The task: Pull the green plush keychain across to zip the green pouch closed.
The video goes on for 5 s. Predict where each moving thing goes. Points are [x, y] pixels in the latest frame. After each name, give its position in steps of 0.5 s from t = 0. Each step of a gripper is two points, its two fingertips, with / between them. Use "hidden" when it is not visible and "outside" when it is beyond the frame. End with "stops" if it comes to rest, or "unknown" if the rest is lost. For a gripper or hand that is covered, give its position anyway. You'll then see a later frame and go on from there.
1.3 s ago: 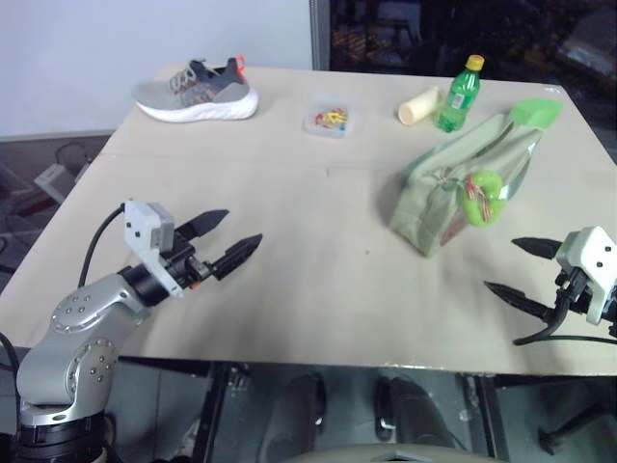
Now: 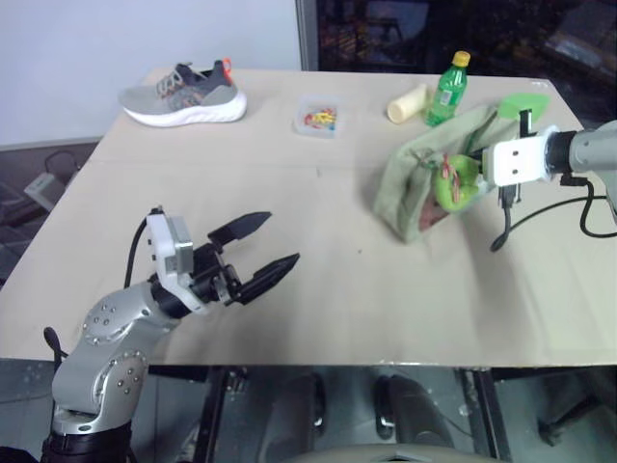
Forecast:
green zippered pouch: [444, 171] [407, 167] [369, 174] [350, 177] [340, 177] [330, 177] stops
green plush keychain: [457, 182] [401, 167] [341, 177] [308, 186] [292, 184] [275, 181] [266, 179] [268, 180] [271, 180] [276, 164] [302, 126]
left gripper: [272, 213]/[300, 254] [265, 208]/[297, 244] [259, 202]/[295, 233] [254, 200]/[292, 228] [246, 200]/[284, 228] [238, 200]/[277, 228] [237, 191]/[276, 220] [250, 192]/[270, 207] [259, 196]/[266, 201] stops
right gripper: [457, 160]/[457, 169] [416, 152]/[415, 159] [369, 165]/[368, 172] [348, 172]/[346, 178] [339, 174]/[336, 180] [330, 176]/[327, 182] [326, 159]/[315, 181] [310, 162]/[291, 185] [288, 175]/[275, 185] [281, 155]/[275, 159] [305, 110]/[301, 114]

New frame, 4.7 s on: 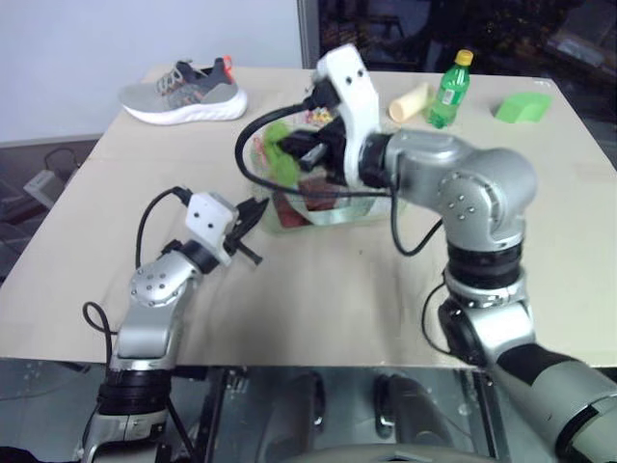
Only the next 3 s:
green plush keychain: [280, 154] [316, 107] [368, 104] [421, 138] [415, 184] [406, 188] [402, 190]
left gripper: [258, 196]/[269, 199] [258, 199]/[268, 201] [255, 198]/[265, 200] [248, 197]/[258, 198] [248, 196]/[261, 200] [246, 210]/[271, 229] [237, 229]/[266, 254]
right gripper: [281, 140]/[276, 144] [321, 91]/[317, 95] [377, 92]/[373, 97] [427, 132]/[423, 137] [425, 182]/[418, 190] [453, 195]/[432, 221] [469, 208]/[443, 243]

